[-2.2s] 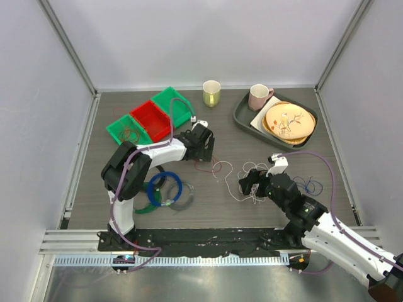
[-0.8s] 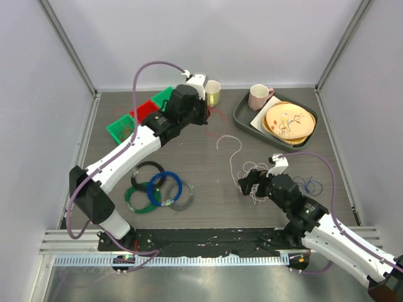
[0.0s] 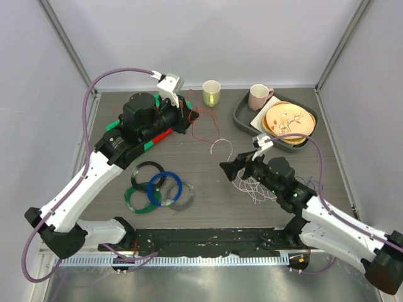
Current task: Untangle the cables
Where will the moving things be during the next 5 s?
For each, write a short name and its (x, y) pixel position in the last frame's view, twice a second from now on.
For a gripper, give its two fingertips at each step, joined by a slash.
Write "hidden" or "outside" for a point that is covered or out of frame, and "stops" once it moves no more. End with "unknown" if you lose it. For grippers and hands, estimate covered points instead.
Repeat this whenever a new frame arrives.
thin red cable: (203, 118) (205, 119) (199, 118) hidden hidden hidden hidden (127, 135) stops
thin white cable: (242, 172) (244, 170) (260, 175) (255, 177) (248, 177) stops
thin blue cable: (308, 186) (308, 186) (281, 183) (294, 184) (308, 186) stops
robot's left gripper: (198, 113)/(199, 114) (197, 113)/(198, 114) (190, 111)/(191, 112) (163, 94)/(163, 94) (127, 97)/(128, 96) (113, 103)/(114, 102) (118, 115)/(119, 114) (115, 133)/(115, 132) (125, 129)/(126, 129) (125, 130)/(130, 128) (122, 128)/(140, 119)
robot's right gripper: (221, 164)/(238, 155) (233, 157)/(234, 157) (290, 153)/(290, 153) (257, 148)/(262, 149) (245, 155)/(267, 158) (248, 154)/(270, 158) (247, 156)/(269, 159) (245, 157)/(267, 160) (243, 157)/(264, 159) stops

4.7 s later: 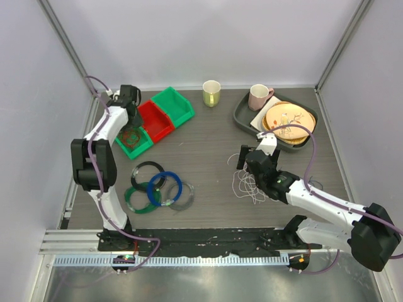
robot's left gripper: (123, 132)/(136, 126) (125, 126)/(145, 116) (165, 163)/(185, 161) (162, 168)/(182, 164) (193, 179)/(210, 184) (222, 176)/(240, 186) (229, 172)/(239, 176) (230, 169)/(238, 174) (227, 163)/(241, 171) (233, 168)/(244, 175) (234, 173)/(235, 173)
robot's right gripper: (242, 157)/(264, 159) (242, 157)/(264, 159) (241, 161)/(263, 164) (250, 167)/(252, 168) (227, 161)/(228, 161) (233, 158)/(234, 158) (236, 158)/(237, 158) (234, 161)/(234, 161) stops

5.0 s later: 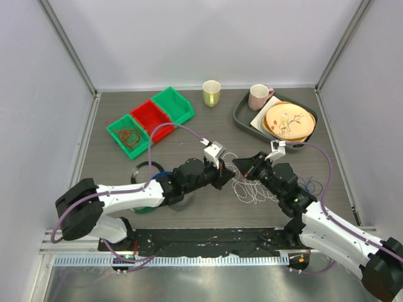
thin white cable: (242, 176) (217, 171) (184, 172) (166, 171) (143, 173) (150, 171) (180, 173) (193, 181) (191, 184) (192, 181) (191, 173)
thin white cable: (256, 188) (253, 187) (228, 191) (230, 189) (241, 182) (246, 180) stops
thin blue cable: (308, 186) (303, 186) (242, 186) (237, 186) (252, 182) (258, 180) stops
robot's left gripper: (234, 172)/(234, 173) (187, 147)/(187, 147) (155, 146)/(156, 146) (132, 150)/(132, 150) (118, 155)/(119, 154) (121, 153)/(122, 153) (180, 160)/(180, 160) (199, 175)/(202, 176) (196, 177)/(212, 183) (195, 181)/(206, 185) (202, 184)/(202, 184)
robot's right gripper: (234, 160)/(235, 160) (221, 161)/(232, 161) (206, 181)/(217, 174) (214, 177)/(215, 177) (255, 166)/(256, 166) (251, 160)/(262, 163) (238, 157)/(249, 158) stops

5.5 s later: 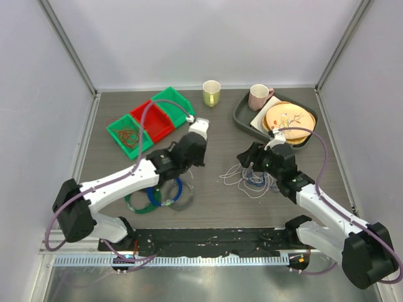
thin white cable: (190, 165) (176, 139) (171, 118) (166, 97) (160, 98) (154, 108) (153, 113) (153, 118) (153, 122) stops
robot's left gripper: (202, 152)/(202, 152) (169, 98)/(169, 98) (152, 66)/(153, 66) (160, 57)/(161, 57) (155, 51)/(155, 51) (150, 50)/(150, 50) (140, 51)/(140, 51) (149, 86)/(150, 86) (156, 102)/(157, 102) (155, 110)/(157, 109) (157, 111)/(173, 104)
robot's right gripper: (238, 156)/(251, 158) (244, 159)/(259, 163) (243, 158)/(258, 162) (239, 160)/(253, 161) (238, 161)/(252, 161) (238, 161)/(253, 161) (239, 161)/(254, 161) (239, 161)/(254, 162) (239, 162)/(254, 162) (239, 162)/(254, 163) (241, 163)/(257, 165)

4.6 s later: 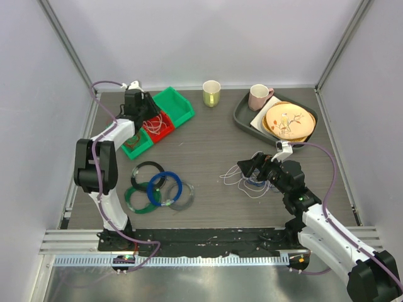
thin white cable: (246, 177) (246, 177) (246, 176) (239, 172) (228, 175) (215, 184) (213, 189) (213, 188) (211, 185) (207, 182) (203, 178)
thin blue cable: (257, 180) (257, 180) (257, 180) (250, 177) (234, 181) (216, 194) (212, 199) (212, 198) (213, 195) (215, 191) (217, 187)
robot's left gripper: (153, 111)/(159, 109) (158, 108)/(174, 101) (183, 160)/(202, 161) (172, 169)/(192, 169) (175, 172)/(194, 172) (188, 176)/(205, 176) (189, 175)/(207, 172) (184, 183)/(202, 178) (194, 192)/(204, 185) (194, 182)/(194, 182) (154, 172)/(154, 172)
robot's right gripper: (239, 162)/(254, 163) (242, 163)/(259, 166) (253, 168)/(273, 174) (251, 171)/(268, 175) (239, 176)/(239, 176) (220, 185)/(220, 184) (217, 192)/(217, 192) (218, 188)/(218, 188) (217, 189)/(218, 188) (224, 181)/(224, 180) (254, 168)/(266, 169)

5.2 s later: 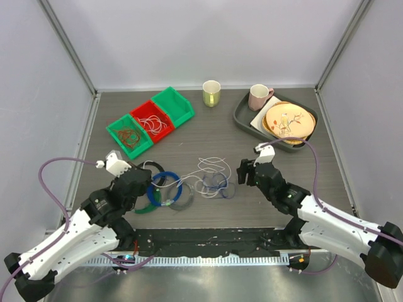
thin white cable: (201, 176) (199, 177) (197, 179) (210, 169) (225, 158) (232, 156) (228, 155) (228, 160) (233, 160) (238, 161) (242, 162)
thin blue cable: (217, 186) (213, 189) (212, 192) (226, 181) (239, 171) (241, 170) (225, 167) (231, 175) (217, 177) (204, 178) (191, 180)
robot's left gripper: (149, 171)/(150, 171) (154, 171)/(155, 171) (151, 172)/(151, 172) (146, 174)/(146, 174) (155, 172)/(155, 171) (169, 179)/(187, 176) (190, 178)/(204, 182) (212, 173)/(225, 182) (231, 167)/(236, 170) (206, 176)/(207, 176) (191, 171)/(192, 171)
robot's right gripper: (238, 170)/(254, 167) (204, 193)/(213, 180) (187, 186)/(195, 174) (233, 150)/(234, 149) (258, 147)/(259, 147) (247, 128)/(248, 128) (238, 120)/(239, 120) (229, 133)/(229, 133) (230, 136)/(231, 135) (271, 127)/(272, 127) (289, 129)/(290, 129)

